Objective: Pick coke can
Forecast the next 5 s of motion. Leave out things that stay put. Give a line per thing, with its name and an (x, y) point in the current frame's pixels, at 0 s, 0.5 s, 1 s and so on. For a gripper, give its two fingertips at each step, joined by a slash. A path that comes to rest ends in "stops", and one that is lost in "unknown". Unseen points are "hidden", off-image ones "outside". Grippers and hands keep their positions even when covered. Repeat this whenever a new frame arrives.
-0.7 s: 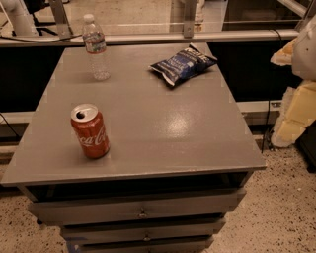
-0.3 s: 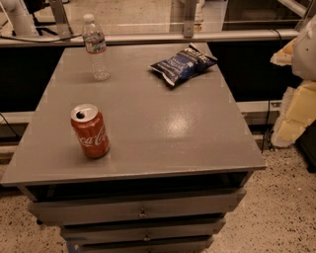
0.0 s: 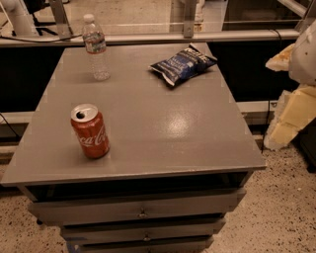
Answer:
red coke can: (90, 131) (90, 131) (90, 131) (90, 131) (90, 131) (90, 131) (90, 131) (90, 131) (90, 131) (92, 128) (95, 119)
robot gripper: (268, 146)/(267, 65) (224, 152)/(232, 76) (195, 155)/(209, 80) (173, 157)/(191, 82) (159, 159)/(181, 85) (123, 158)/(150, 88) (98, 159)/(128, 93) (82, 160)/(112, 99) (72, 158)/(100, 106) (76, 140)/(92, 113) (82, 129)/(95, 106)

